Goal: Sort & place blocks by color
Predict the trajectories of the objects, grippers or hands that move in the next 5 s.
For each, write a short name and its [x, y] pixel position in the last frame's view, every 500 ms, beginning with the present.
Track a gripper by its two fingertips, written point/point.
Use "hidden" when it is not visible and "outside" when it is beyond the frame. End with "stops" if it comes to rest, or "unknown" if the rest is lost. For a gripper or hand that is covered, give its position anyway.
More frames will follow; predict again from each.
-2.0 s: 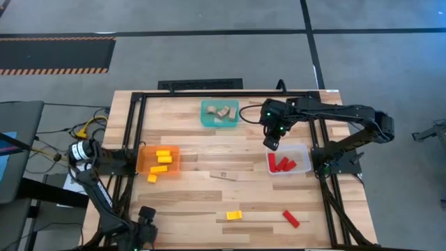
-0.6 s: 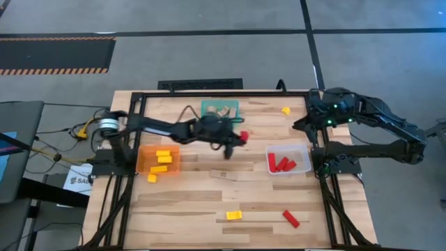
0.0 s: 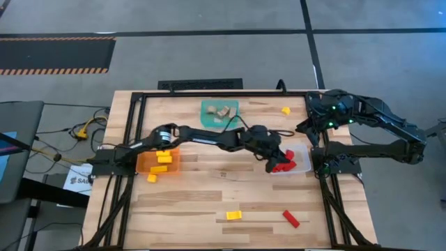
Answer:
small yellow block: [286, 110] [286, 110] [286, 110] [286, 110] hidden [286, 110] [286, 110] [266, 111] [232, 113] [208, 131] [186, 153]
robot's left gripper: [290, 160]/[290, 161] [292, 155]/[292, 159] [290, 152]/[291, 160] [257, 136]/[258, 144] [219, 124]/[222, 132] [201, 122]/[205, 129] [198, 123]/[202, 130] [191, 120]/[196, 127] [159, 98]/[166, 103] stops
robot's right gripper: [295, 131]/[297, 127] [295, 131]/[296, 127] [295, 131]/[296, 127] [291, 119]/[293, 114] [284, 113]/[292, 105] [284, 114]/[291, 105] [284, 116]/[290, 106] [287, 115]/[289, 112] [241, 114]/[243, 111] [185, 147]/[184, 142] [162, 158]/[162, 152]

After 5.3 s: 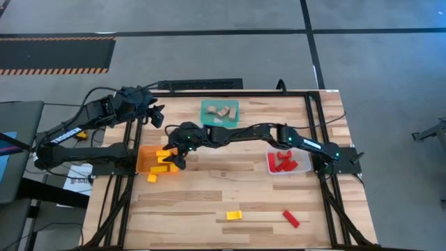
small yellow block: [152, 178] [152, 178] [152, 178] hidden hidden hidden hidden hidden [153, 161] stops
robot's left gripper: [157, 100]/[164, 106] [164, 110]/[169, 116] [161, 158]/[163, 164] [150, 183]/[157, 185] [148, 183]/[159, 184] [148, 177]/[161, 178] [159, 186]/[163, 188] [154, 155]/[158, 156] [147, 157]/[160, 162] [169, 139]/[180, 150] [182, 121]/[188, 136]
robot's right gripper: [162, 160]/[163, 149] [187, 155]/[187, 141] [233, 150]/[230, 137] [235, 147]/[231, 135] [233, 147]/[229, 135] [233, 146]/[229, 134] [232, 146]/[229, 134] [232, 147]/[229, 134] [230, 143]/[229, 130] [247, 166]/[245, 153] [281, 195]/[289, 183]

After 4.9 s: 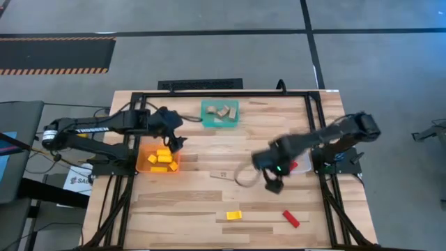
long red block: [291, 219] [291, 219] [291, 219] [289, 197] [280, 149] [281, 159] stops
long plain wooden block: [224, 175] [224, 175] [224, 175] [224, 175] [224, 175] [224, 175] [224, 175] [224, 175] [224, 175] [224, 175] [221, 162]
robot's left gripper: [179, 124]/[186, 139] [186, 114]/[192, 128] [185, 114]/[192, 127] [185, 114]/[192, 127] [187, 111]/[195, 123] [184, 116]/[192, 128] [187, 117]/[194, 129] [201, 128]/[203, 143] [221, 158]/[218, 174] [224, 167]/[221, 182] [222, 173]/[221, 177]
robot's right gripper: [275, 188]/[281, 175] [288, 216]/[299, 206] [286, 226]/[295, 216] [286, 206]/[288, 204] [281, 154]/[283, 151] [284, 152]/[284, 149] [289, 162]/[289, 154] [289, 164]/[290, 153] [288, 159]/[291, 149] [293, 156]/[296, 145] [294, 155]/[297, 144]

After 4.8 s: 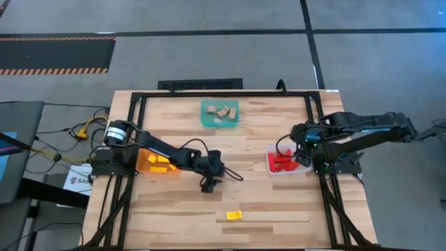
long plain wooden block: [224, 175] [218, 143] [214, 114] [214, 108] [215, 114] stops
robot's left gripper: [223, 169]/[222, 179] [219, 143]/[220, 147] [208, 105]/[209, 108] [215, 105]/[216, 109] [213, 99]/[216, 111] [197, 105]/[201, 117] [178, 142]/[180, 153] [183, 159]/[184, 172] [187, 164]/[187, 177] stops
robot's right gripper: [294, 155]/[297, 144] [292, 154]/[297, 144] [282, 149]/[287, 139] [281, 148]/[286, 139] [279, 147]/[284, 138] [264, 160]/[264, 148] [245, 205]/[242, 192] [239, 226]/[236, 213] [235, 221]/[235, 208] [240, 223]/[240, 210] [241, 222]/[241, 209]

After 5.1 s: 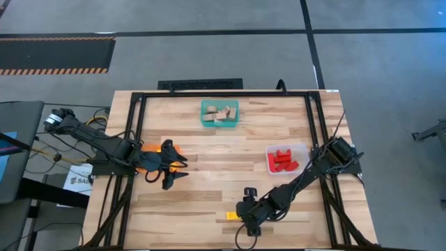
yellow arch block: [234, 215] [227, 204] [219, 192] [208, 181] [184, 174] [163, 167] stops
robot's left gripper: [187, 161]/[188, 174] [188, 159]/[189, 171] [187, 158]/[189, 171] [186, 139]/[186, 150] [177, 114]/[174, 125] [178, 115]/[175, 126] [172, 113]/[170, 125] [170, 115]/[169, 128] [174, 118]/[174, 119] [176, 127]/[176, 127] [172, 133]/[172, 133]
robot's right gripper: [241, 222]/[240, 209] [239, 223]/[238, 210] [238, 217]/[237, 211] [210, 177]/[210, 172] [165, 162]/[166, 157] [165, 163]/[169, 149] [190, 152]/[193, 137] [228, 139]/[230, 130] [258, 130]/[258, 130] [276, 128]/[276, 128] [281, 134]/[281, 134]

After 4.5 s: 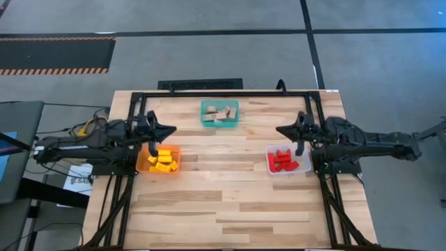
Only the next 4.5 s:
robot's left gripper: [176, 127]/[176, 127] [172, 133]/[172, 133] [174, 136]/[174, 136] stops
robot's right gripper: [276, 128]/[276, 128] [281, 134]/[281, 134] [279, 139]/[279, 139] stops

